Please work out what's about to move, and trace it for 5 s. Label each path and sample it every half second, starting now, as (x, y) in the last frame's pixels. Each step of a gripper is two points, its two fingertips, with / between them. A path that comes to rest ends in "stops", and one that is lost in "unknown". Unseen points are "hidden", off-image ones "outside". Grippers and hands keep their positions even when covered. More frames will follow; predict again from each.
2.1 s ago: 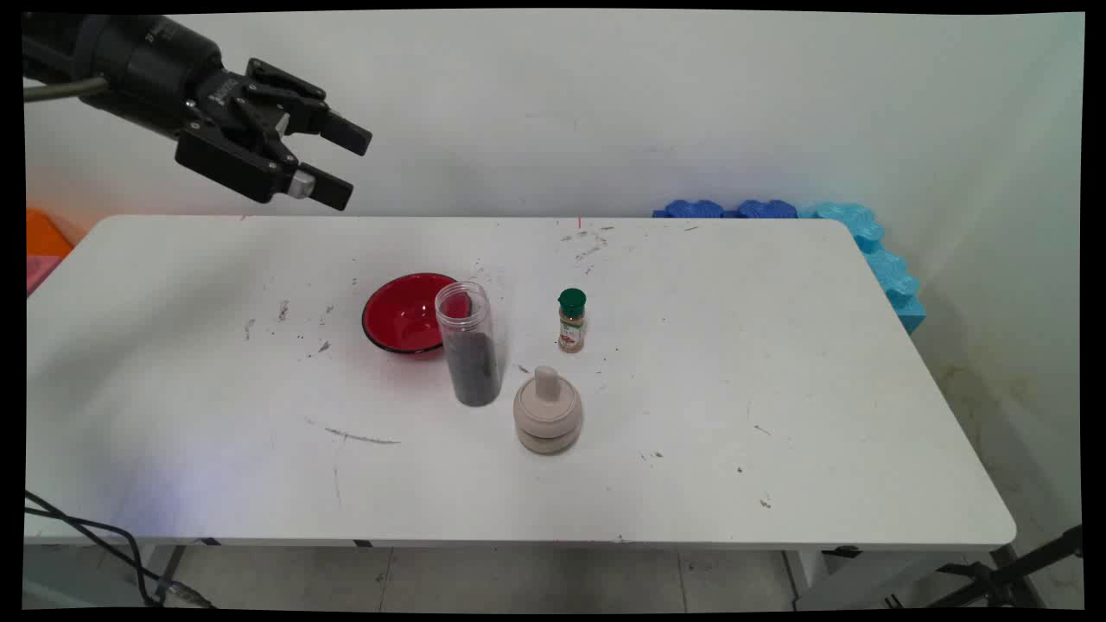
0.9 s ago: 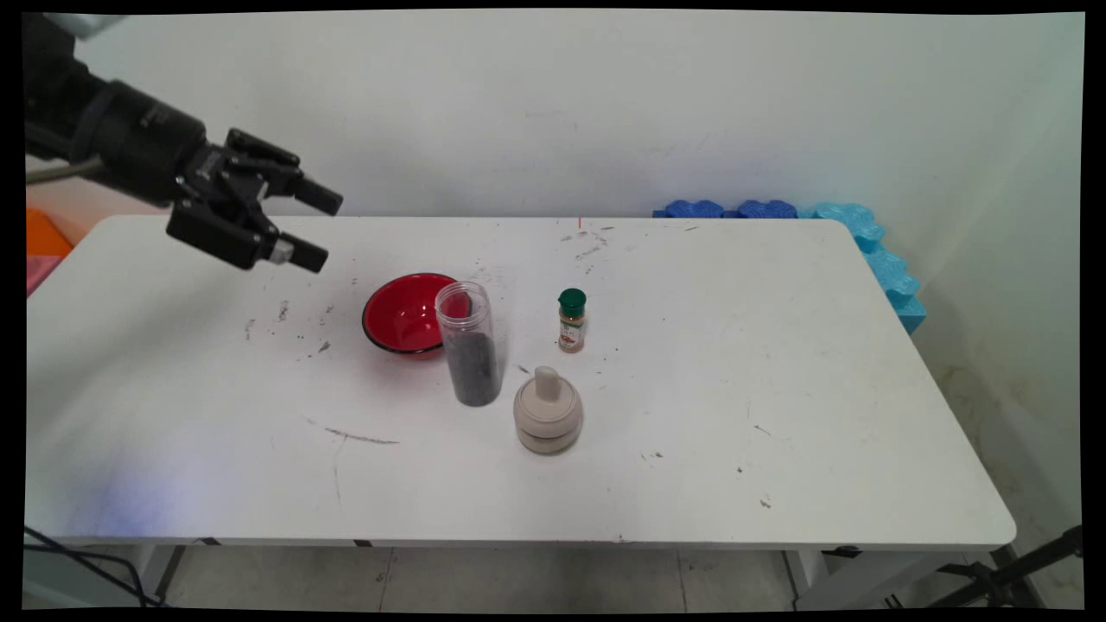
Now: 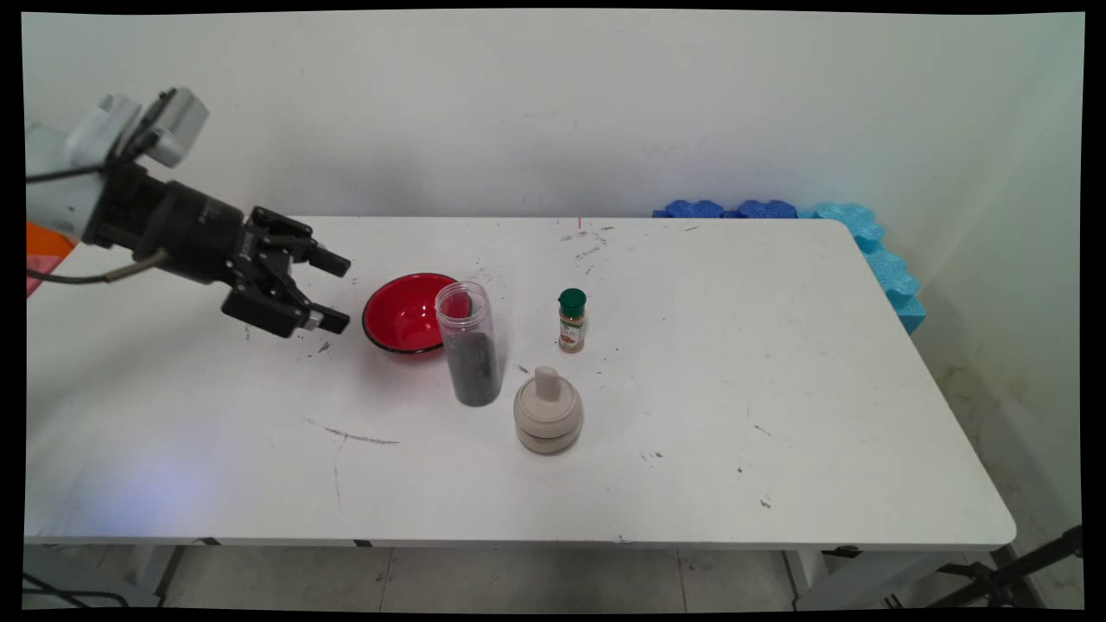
clear bottle with dark grains: (468, 344) (468, 344) (468, 344) (468, 344) (468, 344) (466, 340) (461, 333) (456, 326) (427, 301) (394, 271) (378, 249)
black robot gripper: (344, 325)/(347, 268) (387, 338)/(380, 284) (427, 345)/(411, 293) (449, 350)/(431, 300) (462, 354)/(443, 304) (467, 351)/(449, 303) (463, 341)/(447, 297) (459, 330)/(446, 291) (427, 302)/(418, 257) (390, 268)/(386, 218) (374, 242)/(373, 193)

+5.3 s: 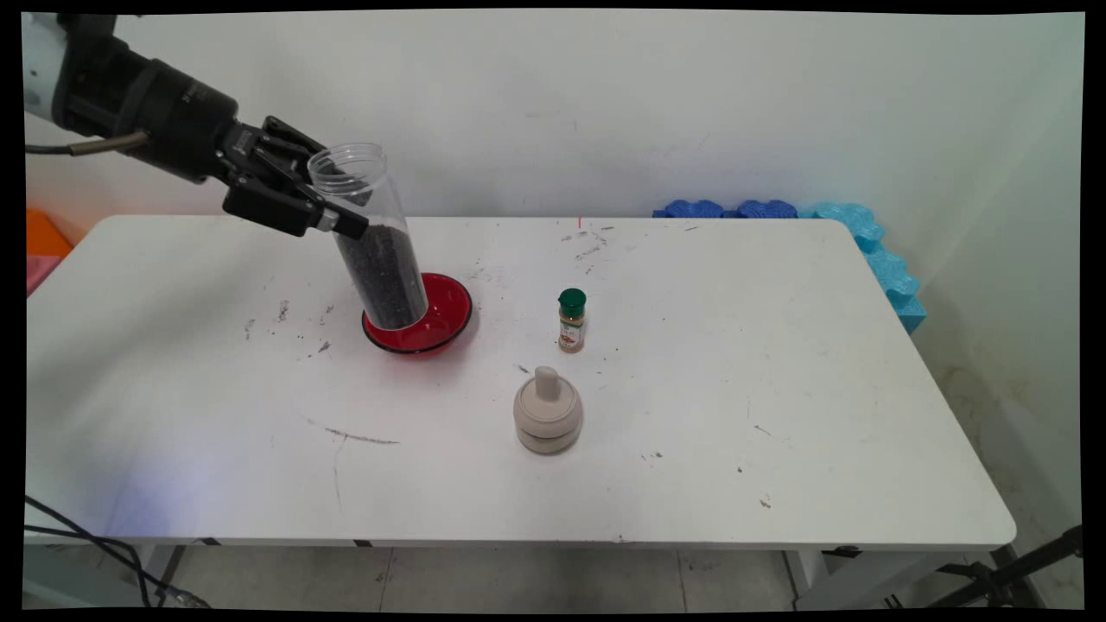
clear bottle with dark grains: (370, 237) (355, 248) (344, 271) (343, 292) (357, 298) (371, 305) (379, 306) (386, 306) (393, 303) (400, 297) (407, 285)
black robot gripper: (365, 228)/(366, 180) (349, 238)/(354, 192) (341, 254)/(346, 220) (345, 266)/(343, 251) (361, 265)/(349, 268) (377, 264)/(355, 285) (384, 262)/(357, 292) (389, 259)/(357, 296) (395, 255)/(360, 299) (400, 248)/(368, 298) (405, 241)/(376, 294)

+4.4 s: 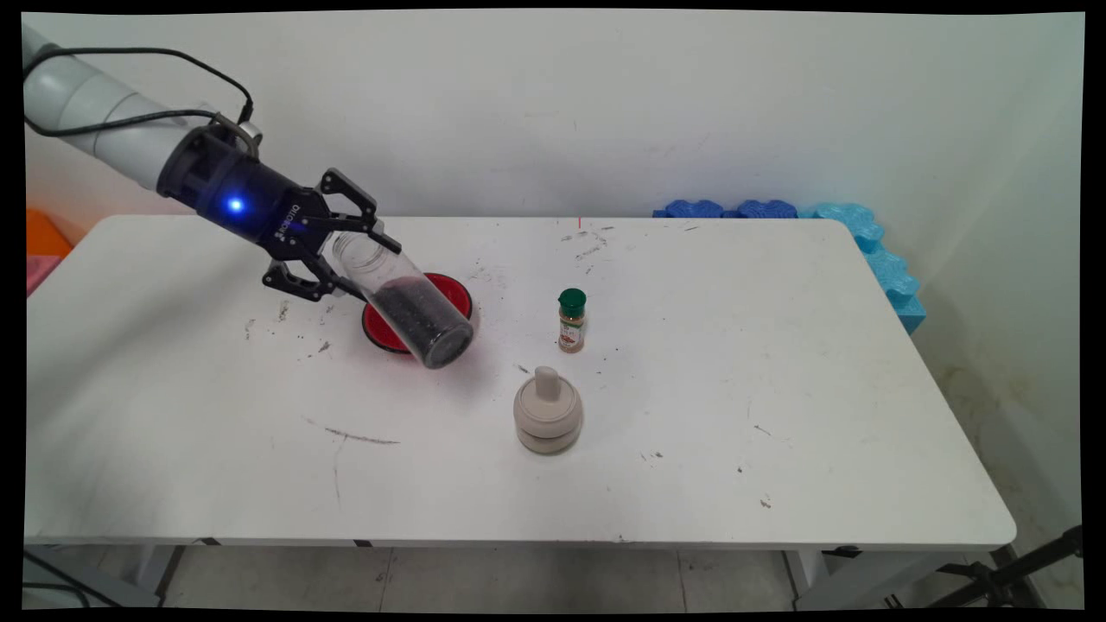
clear bottle with dark grains: (399, 299) (406, 288) (413, 275) (421, 262) (427, 252) (433, 242) (439, 232) (442, 223) (441, 218) stops
black robot gripper: (399, 249)/(366, 299) (404, 242)/(375, 296) (408, 235)/(382, 288) (411, 227)/(390, 280) (414, 219)/(395, 273) (417, 212)/(401, 265) (420, 204)/(406, 257) (421, 197)/(411, 249) (419, 193)/(411, 245) stops

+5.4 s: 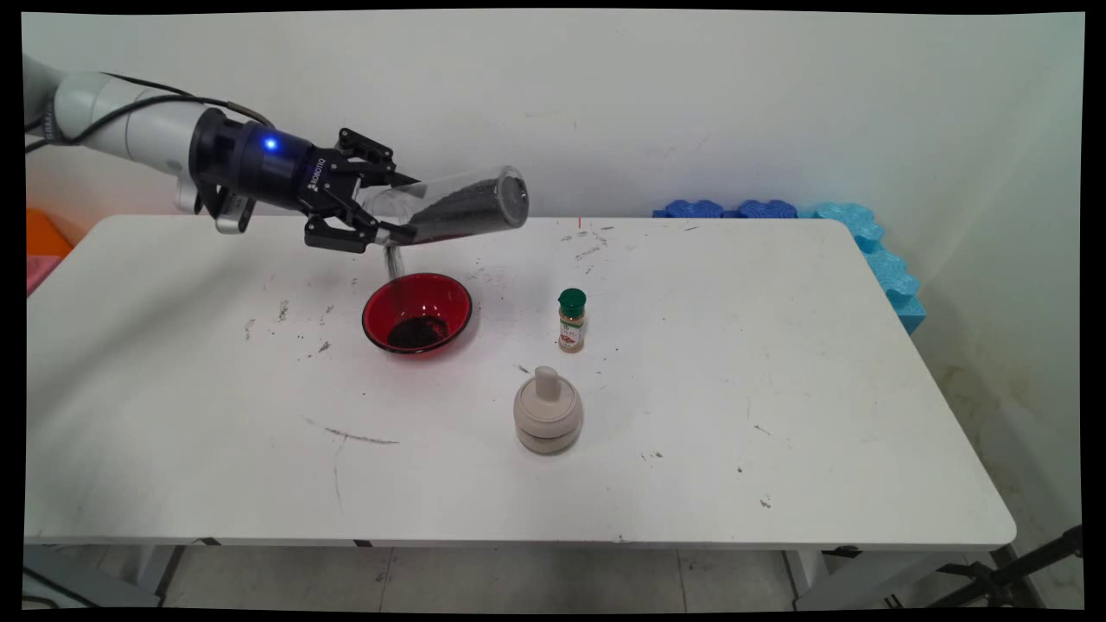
clear bottle with dark grains: (446, 207) (446, 206) (445, 205) (441, 206) (431, 219) (422, 231) (412, 243) (409, 245) (409, 241) (410, 234) (413, 232)
black robot gripper: (422, 183)/(417, 235) (422, 181)/(417, 233) (422, 179)/(416, 231) (421, 178)/(411, 231) (416, 185)/(403, 239) (412, 193)/(394, 247) (408, 198)/(385, 251) (407, 197)/(380, 241) (407, 194)/(382, 227) (408, 195)/(389, 213) (409, 202)/(397, 201)

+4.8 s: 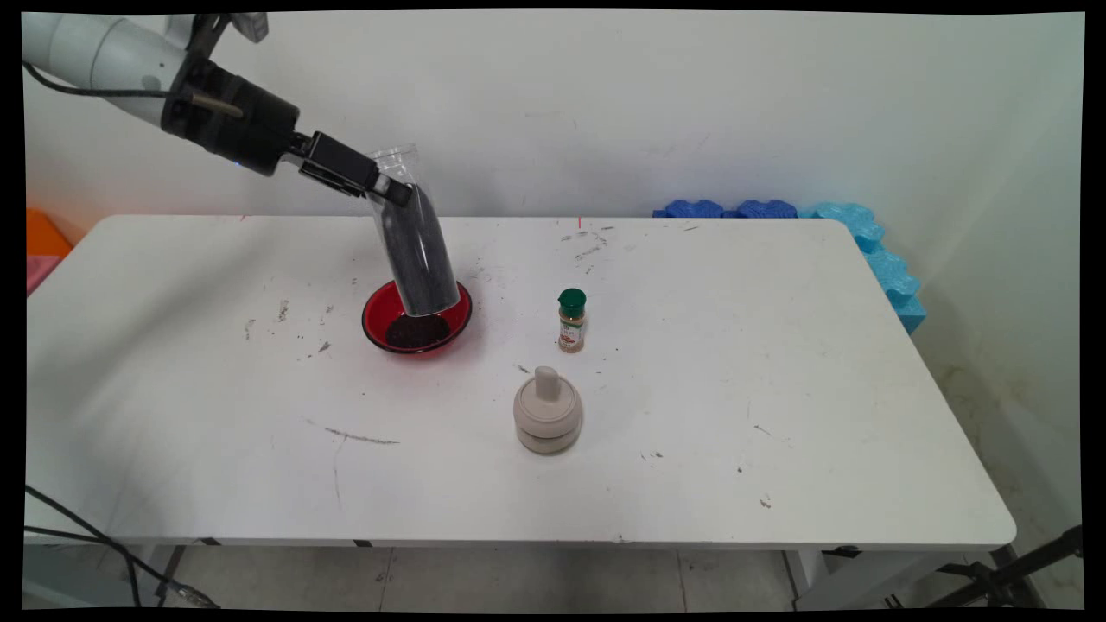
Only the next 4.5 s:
clear bottle with dark grains: (413, 232) (412, 232) (412, 233) (415, 252) (422, 283) (434, 315) (445, 336) (453, 348) (460, 357) (463, 361)
black robot gripper: (410, 197)/(396, 204) (409, 209)/(399, 197) (408, 221)/(403, 189) (413, 247)/(409, 206) (420, 282)/(415, 239) (433, 317)/(426, 274) (446, 339)/(436, 298) (455, 351)/(445, 312) (462, 358)/(451, 320) (467, 363)/(454, 325)

